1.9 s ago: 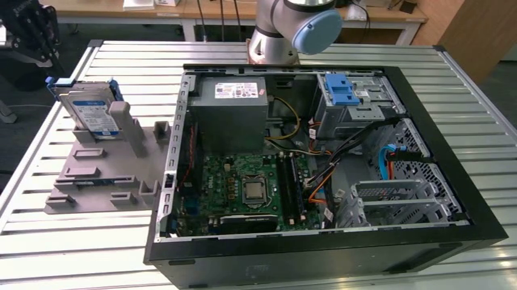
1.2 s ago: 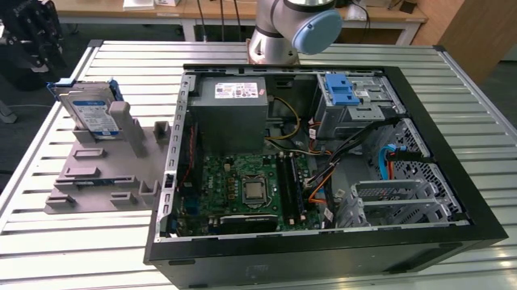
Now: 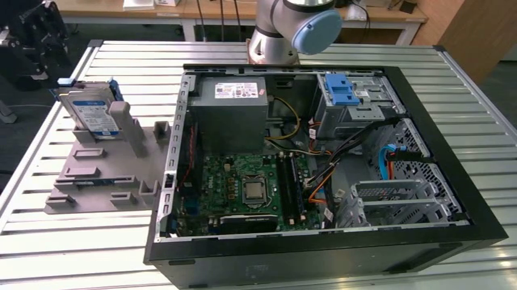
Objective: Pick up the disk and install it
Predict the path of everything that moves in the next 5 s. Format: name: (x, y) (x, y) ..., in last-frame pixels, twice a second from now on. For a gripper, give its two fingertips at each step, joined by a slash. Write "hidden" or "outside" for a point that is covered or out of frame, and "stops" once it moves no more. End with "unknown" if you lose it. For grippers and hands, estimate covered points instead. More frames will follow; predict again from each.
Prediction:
black two-finger gripper: (52, 93)/(71, 76) (53, 94)/(72, 77) (55, 96)/(73, 78) (57, 97)/(74, 79) (58, 98)/(75, 80) (60, 99)/(76, 81) (62, 100)/(78, 82) (63, 102)/(79, 83) (65, 104)/(80, 84) stops

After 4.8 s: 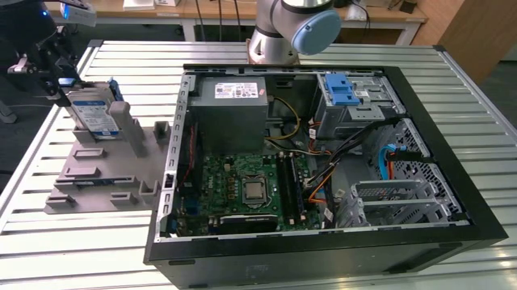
black two-finger gripper: (66, 106)/(81, 85) (67, 106)/(81, 85) (67, 106)/(82, 86) (68, 108)/(82, 88) (69, 107)/(81, 89) (71, 106)/(78, 93) (71, 106)/(78, 93) (72, 105)/(77, 95) stops

